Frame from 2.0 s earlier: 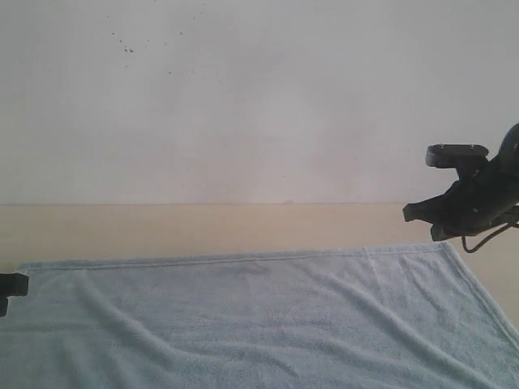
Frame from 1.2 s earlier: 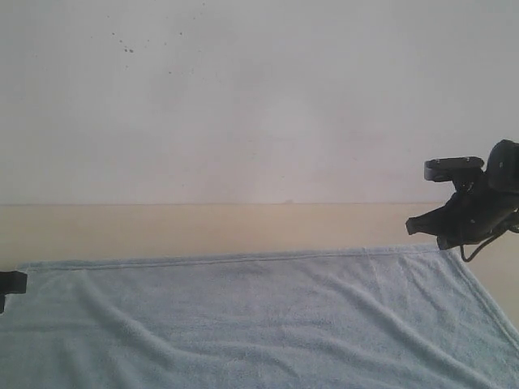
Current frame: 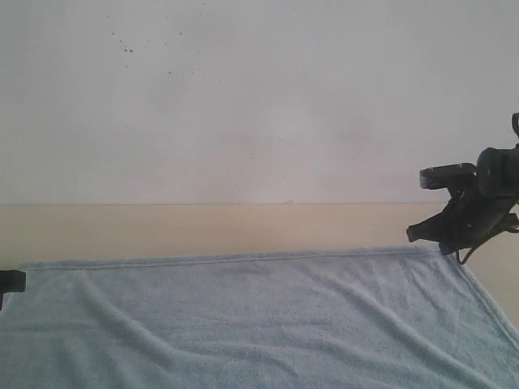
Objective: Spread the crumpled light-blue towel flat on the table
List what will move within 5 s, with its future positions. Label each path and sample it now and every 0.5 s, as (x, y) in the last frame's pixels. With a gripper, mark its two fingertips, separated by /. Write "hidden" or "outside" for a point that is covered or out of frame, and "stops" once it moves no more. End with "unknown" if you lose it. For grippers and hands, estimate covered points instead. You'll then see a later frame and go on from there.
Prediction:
robot's right gripper: (444, 251)/(444, 251) (440, 249)/(440, 249) (461, 224)/(461, 224) (482, 156)/(482, 156) outside outside outside outside outside stops

